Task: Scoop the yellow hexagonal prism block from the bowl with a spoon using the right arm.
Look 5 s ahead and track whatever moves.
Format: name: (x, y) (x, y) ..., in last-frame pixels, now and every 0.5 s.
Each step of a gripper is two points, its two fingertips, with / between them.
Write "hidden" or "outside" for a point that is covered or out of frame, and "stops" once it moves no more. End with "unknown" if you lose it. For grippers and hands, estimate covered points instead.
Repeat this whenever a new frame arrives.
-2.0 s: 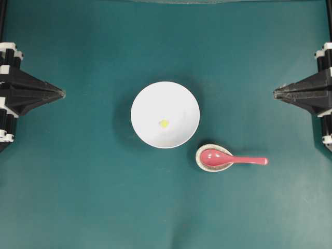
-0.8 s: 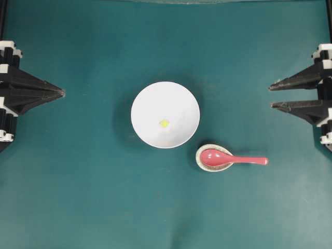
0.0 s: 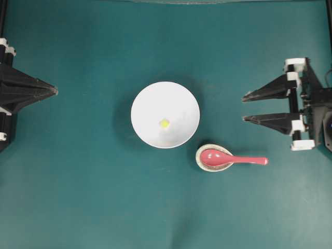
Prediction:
red spoon: (232, 159) (232, 159) (232, 159) (232, 159) (232, 159) (232, 159) (232, 159) (230, 160) (231, 160) (221, 142) (208, 126)
robot's right gripper: (249, 126)/(246, 92) (238, 141)/(235, 110) (235, 159)/(233, 129) (239, 170)/(238, 141) (240, 168)/(239, 140) (242, 170)/(241, 143) (241, 171)/(241, 144) (239, 168)/(238, 151) (241, 168)/(240, 149) (234, 150)/(233, 131) (218, 128)/(220, 110)

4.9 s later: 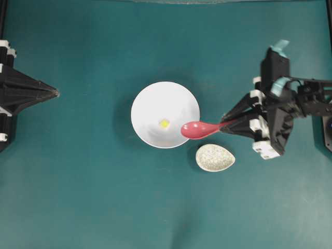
red spoon: (212, 128) (199, 122) (191, 118) (189, 117) (187, 117) (177, 115) (168, 112) (163, 108) (168, 105) (184, 109) (189, 120)
yellow hexagonal block: (164, 123) (164, 123) (164, 123) (163, 123) (163, 123) (153, 121) (159, 119) (170, 119) stops
robot's right gripper: (223, 133)/(224, 115) (208, 125)/(210, 108) (195, 122)/(198, 106) (196, 118)/(200, 102) (191, 122)/(195, 106) (181, 120)/(185, 104) (172, 116)/(176, 100) (168, 114)/(172, 98) (172, 108)/(176, 91) (189, 115)/(195, 99) (201, 126)/(208, 110)

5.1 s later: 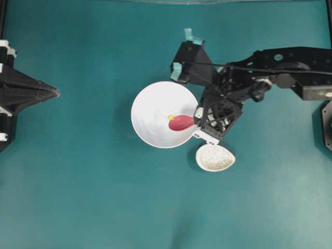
red spoon: (190, 122) (187, 127) (182, 127) (173, 123) (164, 119) (161, 115) (165, 111) (183, 111) (197, 115) (192, 118) (187, 120)
robot's right gripper: (198, 129)/(205, 113) (194, 133)/(201, 117) (190, 134)/(197, 119) (178, 131)/(185, 116) (167, 124)/(173, 108) (163, 123)/(169, 107) (166, 116)/(171, 99) (193, 118)/(199, 100) (201, 120)/(207, 102) (199, 123)/(204, 106) (194, 124)/(199, 108)

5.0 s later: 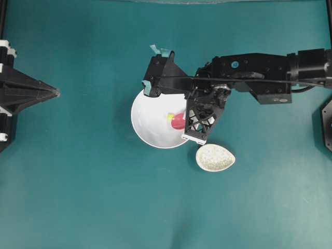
red spoon: (188, 120) (177, 119) (167, 117) (161, 113) (156, 109) (171, 108) (190, 112) (191, 113) (187, 113) (180, 113) (173, 113)
yellow hexagonal block: (170, 117) hidden hidden hidden (168, 114) (168, 114) (168, 114) (168, 114) (168, 114) (161, 115) (153, 117)
robot's right gripper: (194, 124)/(200, 107) (184, 127)/(189, 110) (170, 122)/(176, 105) (160, 118)/(166, 102) (159, 115)/(165, 97) (178, 114)/(185, 97) (200, 117)/(208, 100) (200, 119)/(208, 103) (194, 116)/(202, 101) (186, 117)/(194, 102) (175, 117)/(183, 102)

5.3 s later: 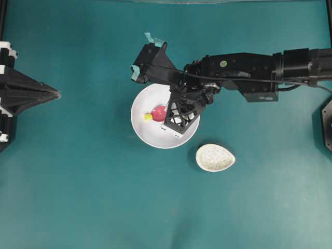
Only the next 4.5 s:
red spoon: (168, 113) (161, 115) (157, 114) (154, 112) (150, 109) (137, 100) (139, 97) (149, 95) (160, 93) (165, 92)
yellow hexagonal block: (148, 117) (142, 118) (141, 115) (138, 112) (133, 108) (121, 98) (125, 98) (135, 95) (145, 93) (151, 92)
robot's right gripper: (170, 117)/(178, 102) (163, 119)/(171, 104) (159, 118)/(167, 103) (157, 117)/(165, 102) (151, 113)/(159, 97) (143, 105)/(148, 87) (153, 105)/(156, 85) (163, 103)/(166, 83) (171, 102)/(175, 83) (192, 98)/(195, 78)

